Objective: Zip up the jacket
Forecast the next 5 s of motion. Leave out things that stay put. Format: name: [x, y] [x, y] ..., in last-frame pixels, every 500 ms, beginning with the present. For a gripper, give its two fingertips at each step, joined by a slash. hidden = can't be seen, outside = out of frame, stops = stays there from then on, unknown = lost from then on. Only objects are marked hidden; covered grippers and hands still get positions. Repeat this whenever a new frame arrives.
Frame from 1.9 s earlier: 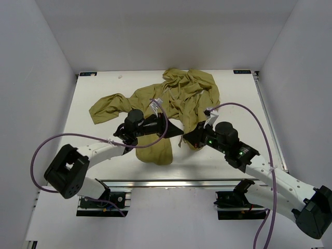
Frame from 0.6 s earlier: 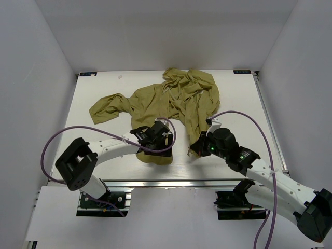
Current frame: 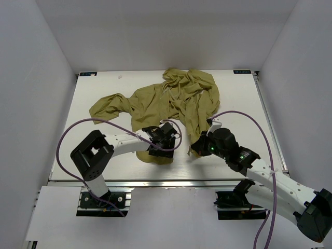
robot's left gripper: [158, 155]/[171, 157] [158, 153]/[170, 155] [155, 154]/[170, 156] [155, 155]/[171, 157] [156, 156]/[171, 157] [166, 153]/[166, 153] [162, 146]/[162, 146] [165, 140]/[165, 140] [170, 139]/[170, 139] [170, 133]/[170, 133] [169, 129]/[169, 129]
robot's right gripper: [192, 146]/[192, 146] [193, 146]/[193, 146] [193, 146]/[193, 146] [193, 147]/[193, 147] [194, 147]/[194, 147] [194, 146]/[194, 146] [189, 147]/[189, 147] [183, 147]/[183, 147] [181, 148]/[181, 148] [181, 144]/[181, 144] [179, 140]/[179, 140]

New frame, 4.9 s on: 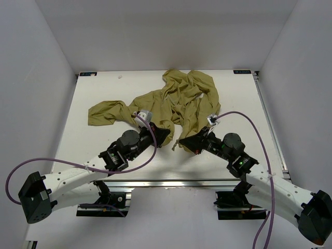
olive green jacket: [164, 107] [164, 107] [164, 107] [164, 107] [164, 108] [163, 109] [163, 110] [163, 113] [163, 115] stops
robot's left gripper: [169, 130]/[169, 130] [170, 129]/[170, 129] [170, 129]/[170, 129] [169, 129]/[169, 129] [169, 131]/[169, 131] [170, 137]/[170, 137] [172, 145]/[172, 145] [168, 146]/[175, 157] [163, 154]/[173, 163] [167, 165]/[172, 167] [173, 163]/[175, 165]
robot's right gripper: [179, 140]/[179, 140] [178, 138]/[178, 138] [177, 136]/[177, 136] [176, 133]/[176, 133] [177, 132]/[177, 132] [176, 135]/[176, 135] [179, 136]/[179, 136] [177, 145]/[177, 145] [179, 156]/[179, 156] [178, 160]/[178, 160] [177, 158]/[177, 158]

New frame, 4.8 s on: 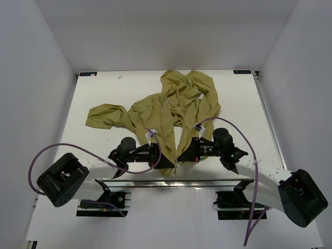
robot's right gripper: [177, 158]/[177, 158] [177, 158]/[177, 158] [177, 157]/[177, 157] [176, 155]/[176, 155] [175, 156]/[176, 156] [177, 161]/[185, 160] [171, 177]/[179, 174] [172, 171]/[172, 171] [172, 171]/[172, 171] [175, 161]/[175, 161] [172, 159]/[172, 159]

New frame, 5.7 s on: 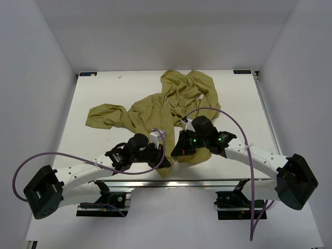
olive green jacket: [163, 116] [163, 116] [163, 116] [163, 116] [163, 116] [163, 116] [163, 116] [163, 117] [164, 122] [164, 127] [165, 129]
robot's left gripper: [171, 165]/[171, 165] [158, 156]/[170, 165] [160, 144]/[174, 157] [161, 139]/[174, 150] [168, 142]/[174, 149] [175, 145]/[175, 145] [174, 150]/[174, 150] [174, 162]/[174, 162] [173, 173]/[173, 173] [167, 183]/[167, 183] [168, 179]/[168, 179]
robot's right gripper: [171, 154]/[171, 154] [170, 150]/[170, 150] [167, 140]/[167, 140] [166, 141]/[166, 141] [167, 141]/[167, 141] [168, 142]/[168, 142] [168, 140]/[168, 140] [171, 138]/[171, 138] [173, 131]/[173, 131] [174, 98]/[174, 98] [173, 80]/[173, 80]

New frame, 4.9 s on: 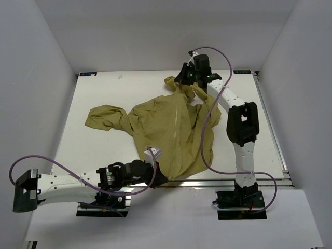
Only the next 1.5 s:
robot's left gripper: [168, 181]/[168, 181] [159, 184]/[171, 191] [149, 137]/[164, 134] [113, 113]/[126, 104]
robot's right gripper: [175, 80]/[175, 80] [171, 82]/[179, 83] [202, 80]/[213, 83] [228, 100]/[243, 106]

